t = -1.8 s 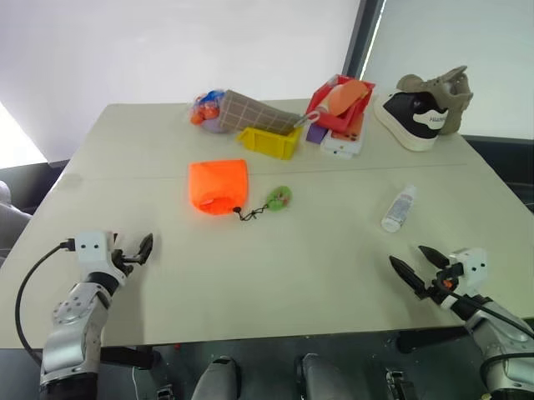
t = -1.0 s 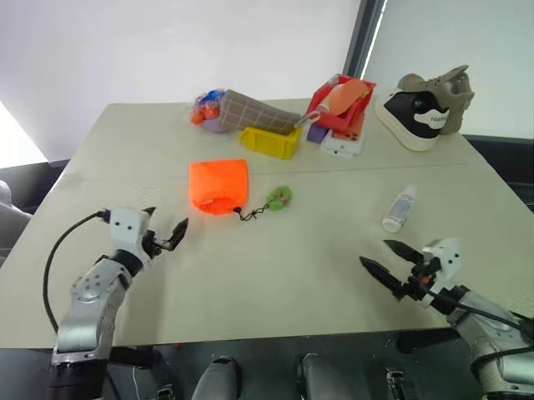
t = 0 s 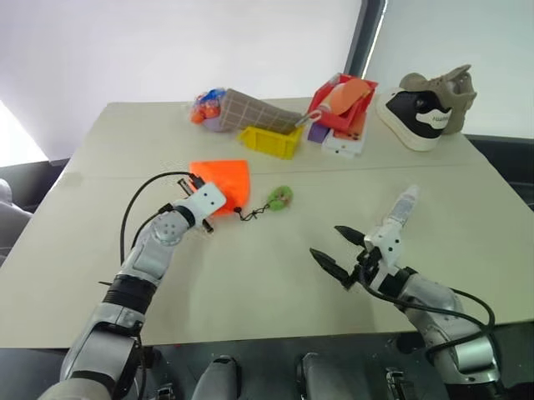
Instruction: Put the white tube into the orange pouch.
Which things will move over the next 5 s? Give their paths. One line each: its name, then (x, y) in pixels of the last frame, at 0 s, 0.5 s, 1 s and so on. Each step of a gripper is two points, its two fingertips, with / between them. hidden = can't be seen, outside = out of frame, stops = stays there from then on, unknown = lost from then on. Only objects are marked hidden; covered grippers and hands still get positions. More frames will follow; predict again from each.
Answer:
orange drawstring pouch: (219, 186) (227, 189) (229, 191) (229, 192) (231, 191) (241, 194) (254, 200) (253, 203) (245, 206) (237, 209) (243, 208)
white tube: (400, 209) (400, 209) (398, 205) (396, 203) (340, 222) (293, 228) (275, 216) (260, 212) (251, 214) (241, 215) (244, 216)
left gripper: (204, 182)/(226, 206) (226, 195)/(234, 198) (230, 196)/(237, 199) (232, 197)/(239, 199) (236, 192)/(242, 194) (248, 194)/(254, 196) (265, 205)/(270, 207) (255, 212)/(260, 214) (234, 217)/(238, 221) (213, 223)/(216, 227) (221, 221)/(225, 225)
right gripper: (310, 248)/(334, 226) (380, 218)/(415, 219) (383, 212)/(411, 213) (386, 210)/(407, 211) (338, 234)/(355, 228) (293, 239)/(308, 229) (273, 222)/(286, 212) (270, 223)/(285, 211) (275, 233)/(294, 214) (280, 242)/(302, 217) (261, 242)/(276, 225)

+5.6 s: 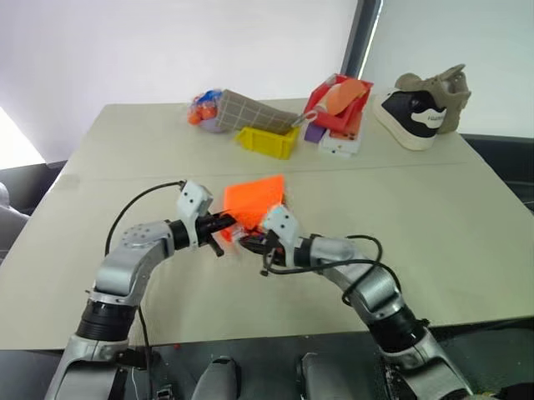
orange drawstring pouch: (253, 206) (243, 206) (232, 209) (234, 212) (241, 212) (247, 213) (249, 211) stops
green fuzzy ring: (276, 202) (277, 203) (276, 205) (278, 206) (279, 207) (308, 207) (323, 205) (340, 196) (343, 194) (348, 190) (346, 188)
left gripper: (233, 217)/(237, 221) (231, 222)/(234, 225) (216, 226)/(219, 233) (205, 223)/(215, 238) (204, 218)/(217, 233) (206, 202)/(221, 214) (244, 196)/(260, 220) (244, 197)/(259, 222) (270, 203)/(276, 233) (284, 208)/(286, 239) (287, 211)/(290, 239)
right gripper: (238, 241)/(244, 236) (240, 229)/(247, 224) (260, 225)/(272, 213) (268, 221)/(286, 201) (270, 218)/(279, 205) (300, 216)/(306, 212) (314, 216)/(320, 211) (329, 207)/(340, 201) (332, 205)/(342, 200) (337, 202)/(345, 197) (336, 202)/(344, 195)

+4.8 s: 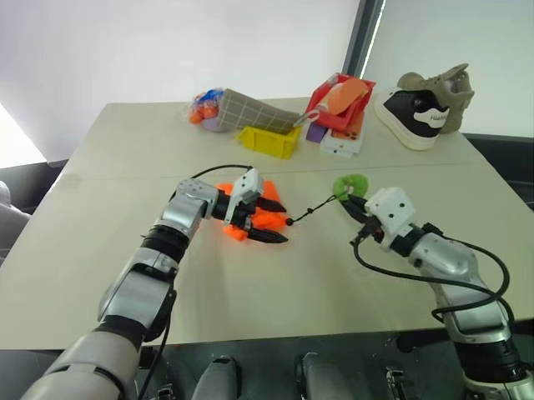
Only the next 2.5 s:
green fuzzy ring: (350, 188) (343, 189) (338, 191) (343, 188) (361, 180) (365, 182)
left gripper: (287, 211)/(289, 240) (288, 217)/(290, 239) (288, 227)/(290, 240) (284, 232)/(285, 239) (270, 227)/(273, 239) (251, 215)/(261, 248)
right gripper: (340, 200)/(347, 194) (333, 203)/(341, 197) (328, 205)/(336, 199) (334, 202)/(342, 196) (354, 191)/(359, 186) (357, 193)/(365, 187)

